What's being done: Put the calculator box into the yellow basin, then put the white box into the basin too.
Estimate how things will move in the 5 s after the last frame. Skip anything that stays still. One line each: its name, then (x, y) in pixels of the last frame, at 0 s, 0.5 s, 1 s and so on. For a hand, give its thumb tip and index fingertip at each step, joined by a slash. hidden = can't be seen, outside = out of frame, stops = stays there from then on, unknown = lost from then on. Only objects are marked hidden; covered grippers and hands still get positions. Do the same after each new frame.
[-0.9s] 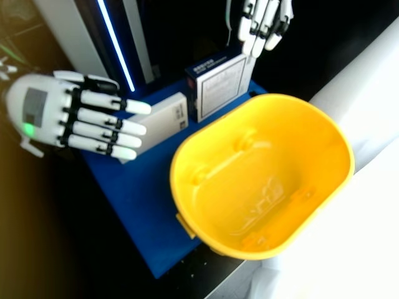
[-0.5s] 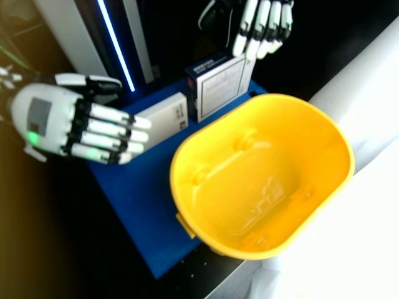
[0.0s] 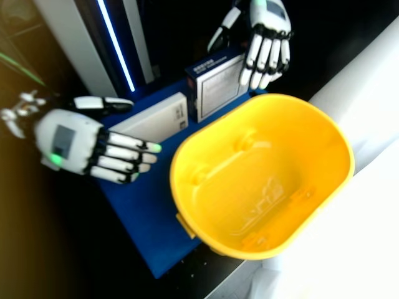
navy and white calculator box: (220, 83) (223, 86) (231, 62) (233, 24) (257, 22) (268, 52) (271, 98) (266, 131) (258, 152) (250, 173) (246, 182)
white box: (150, 127) (148, 124) (152, 114) (156, 108) (164, 100) (166, 99) (166, 100) (162, 88) (154, 69) (145, 50) (138, 44)
left robot hand: (133, 105)/(161, 148) (127, 121)/(152, 141) (128, 115)/(153, 131) (131, 109)/(158, 125) (138, 103)/(165, 117) (141, 102)/(169, 115) (142, 103)/(169, 116) (136, 90)/(162, 103) (126, 69)/(149, 80) (116, 47)/(137, 58) (106, 39)/(126, 47)
right robot hand: (210, 51)/(243, 85) (221, 57)/(237, 93) (233, 31)/(248, 62) (239, 0)/(252, 17) (272, 0)/(289, 10) (284, 29)/(299, 51) (284, 68)/(296, 103) (289, 86)/(316, 117) (301, 88)/(350, 111) (313, 91)/(385, 105) (320, 103)/(395, 123)

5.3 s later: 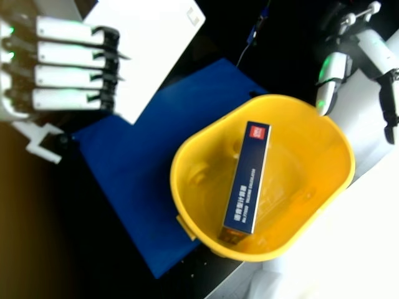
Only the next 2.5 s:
white box: (135, 45) (142, 61) (197, 72) (252, 83) (296, 92) hidden
left robot hand: (100, 39)/(120, 46) (97, 53)/(113, 64) (158, 72)/(183, 88) (219, 92)/(253, 112) (267, 102)/(316, 125) (263, 74)/(348, 92)
right robot hand: (322, 115)/(391, 143) (317, 119)/(386, 151) (321, 107)/(390, 141) (324, 94)/(394, 131) (328, 85)/(398, 122) (331, 90)/(398, 113)

